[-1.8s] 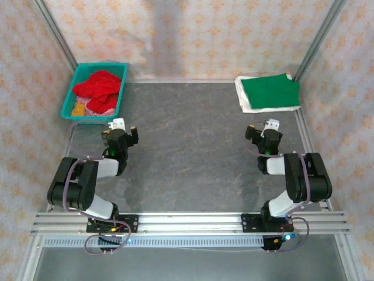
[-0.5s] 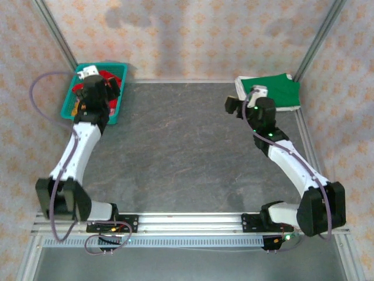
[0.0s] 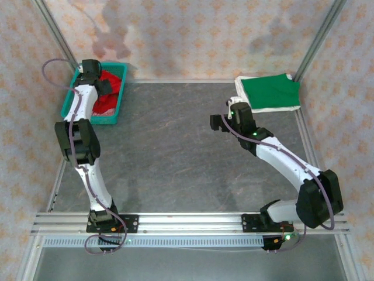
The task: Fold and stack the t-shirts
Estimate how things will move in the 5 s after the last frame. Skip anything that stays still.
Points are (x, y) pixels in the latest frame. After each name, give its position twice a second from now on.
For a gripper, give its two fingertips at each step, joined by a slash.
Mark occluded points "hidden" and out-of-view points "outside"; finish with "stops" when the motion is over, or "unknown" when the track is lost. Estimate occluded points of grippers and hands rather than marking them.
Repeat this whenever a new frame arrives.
red t-shirt: (99, 91) (99, 91) (105, 71) (126, 76) (167, 116) (175, 121) (174, 121) (174, 120) (167, 124) (180, 134) (205, 139)
robot's left gripper: (84, 94)/(104, 88) (95, 94)/(100, 93) (84, 71)/(84, 70) (109, 58)/(109, 58) (160, 93)/(169, 92) (146, 133)/(158, 132) (154, 158)/(162, 156) (149, 155)/(149, 155) (121, 143)/(121, 143) (104, 119)/(104, 119) (108, 116)/(108, 116)
robot's right gripper: (215, 117)/(236, 115) (217, 124)/(238, 122) (217, 125)/(237, 122) (218, 120)/(239, 118) (220, 117)/(241, 117) (192, 130)/(208, 125) (170, 132)/(181, 126) (175, 126)/(175, 126) (196, 104)/(196, 104) (248, 89)/(248, 89) (303, 75)/(303, 75)

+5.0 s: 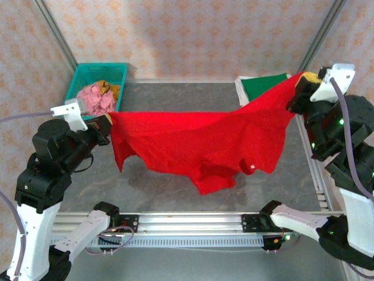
red t-shirt: (205, 139) (193, 136) (186, 143) (181, 149) (185, 149) (194, 149) (199, 150) stops
robot's left gripper: (108, 115)/(108, 115) (123, 98)/(127, 96) (117, 111)/(131, 106) (141, 139)/(149, 137) (141, 150)/(149, 148) (153, 158)/(160, 156) (145, 134)/(156, 134) (140, 138)/(150, 138) (143, 140)/(143, 140) (139, 131)/(142, 131) (144, 140)/(147, 139)
robot's right gripper: (303, 74)/(303, 74) (242, 36)/(244, 36) (216, 73)/(237, 72) (218, 136)/(225, 137) (225, 140)/(230, 141) (246, 138)/(251, 141) stops

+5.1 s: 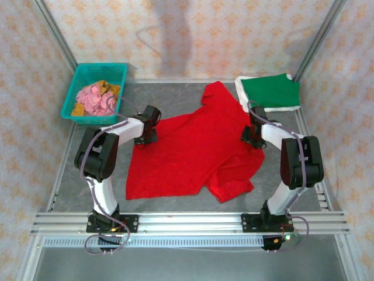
red t-shirt: (199, 150) (199, 150) (196, 148) (194, 146) (194, 146) (192, 139) (191, 133) stops
robot's left gripper: (145, 140)/(146, 140) (144, 135)/(144, 135) (133, 104)/(133, 104) (126, 100)/(136, 98) (143, 131)/(152, 128) (141, 121)/(149, 118) (142, 109)/(150, 105) (125, 131)/(137, 126) (117, 171)/(128, 166) (125, 173)/(128, 171) (120, 169)/(128, 166)
robot's right gripper: (245, 139)/(251, 142) (245, 139)/(251, 142) (245, 139)/(252, 142) (246, 132)/(254, 136) (226, 117)/(234, 119) (218, 110)/(223, 111) (213, 95)/(219, 98) (234, 126)/(243, 129) (241, 163)/(249, 167) (245, 176)/(252, 181) (246, 180)/(253, 186)

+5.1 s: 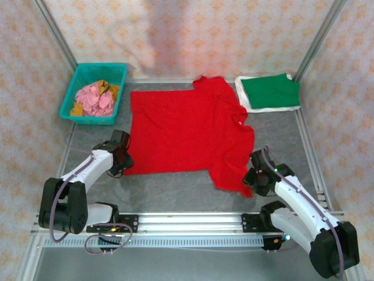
red t-shirt: (191, 133) (191, 133) (191, 133) (190, 132) (189, 129) (188, 124) (188, 120) (188, 125) (188, 132) stops
robot's left gripper: (119, 169)/(127, 165) (125, 169)/(127, 168) (125, 167)/(125, 167) (121, 164)/(121, 164) (121, 161)/(121, 161) (118, 150)/(118, 150) (118, 145)/(118, 145) (118, 157)/(118, 157) (118, 177)/(126, 169) (118, 178)/(122, 175) (119, 166)/(119, 166)
robot's right gripper: (246, 182)/(253, 187) (245, 186)/(254, 192) (239, 189)/(246, 194) (242, 187)/(242, 187) (241, 165)/(241, 165) (240, 143)/(240, 143) (239, 131)/(239, 131) (246, 149)/(246, 149) (244, 171)/(244, 171) (242, 167)/(242, 167) (243, 160)/(243, 160)

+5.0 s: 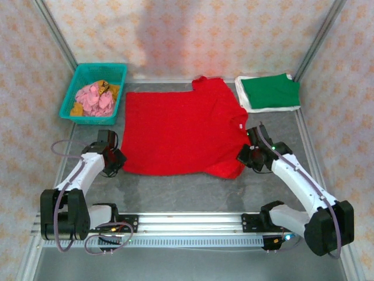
red t-shirt: (186, 131) (186, 129) (186, 125) (186, 124) (186, 122) stops
robot's left gripper: (119, 166)/(119, 166) (121, 166)/(121, 166) (120, 158)/(120, 158) (118, 150)/(118, 150) (117, 145)/(117, 145) (119, 139)/(119, 139) (121, 133)/(121, 133) (114, 134)/(124, 130) (118, 149)/(125, 146) (120, 145)/(127, 142) (121, 146)/(127, 143)
robot's right gripper: (243, 159)/(243, 159) (245, 155)/(245, 155) (245, 144)/(245, 144) (244, 132)/(244, 132) (245, 133)/(245, 133) (245, 133)/(245, 133) (246, 132)/(246, 132) (244, 123)/(249, 126) (239, 135)/(245, 140) (229, 140)/(235, 144) (229, 140)/(229, 141)

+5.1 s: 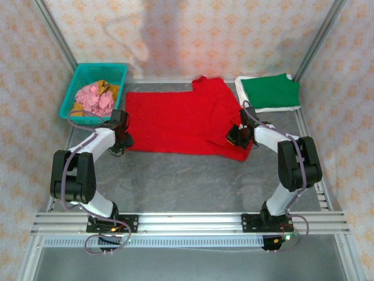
red t-shirt: (188, 121) (188, 120) (187, 120) (187, 119) (186, 119) (186, 119) (186, 119) (186, 119) (186, 119) (189, 123) (194, 136)
robot's left gripper: (120, 147)/(127, 144) (120, 148)/(127, 145) (120, 148)/(127, 145) (119, 148)/(127, 144) (116, 133)/(124, 129) (124, 122)/(134, 120) (132, 120)/(141, 120) (135, 120)/(135, 120) (128, 122)/(128, 122) (129, 152)/(129, 152) (131, 166)/(131, 166)
robot's right gripper: (229, 140)/(229, 140) (226, 125)/(226, 125) (219, 112)/(219, 112) (210, 111)/(210, 111) (208, 101)/(213, 103) (221, 128)/(227, 130) (224, 134)/(230, 136) (227, 134)/(232, 136) (228, 137)/(233, 139) (230, 145)/(235, 148) (238, 161)/(243, 164)

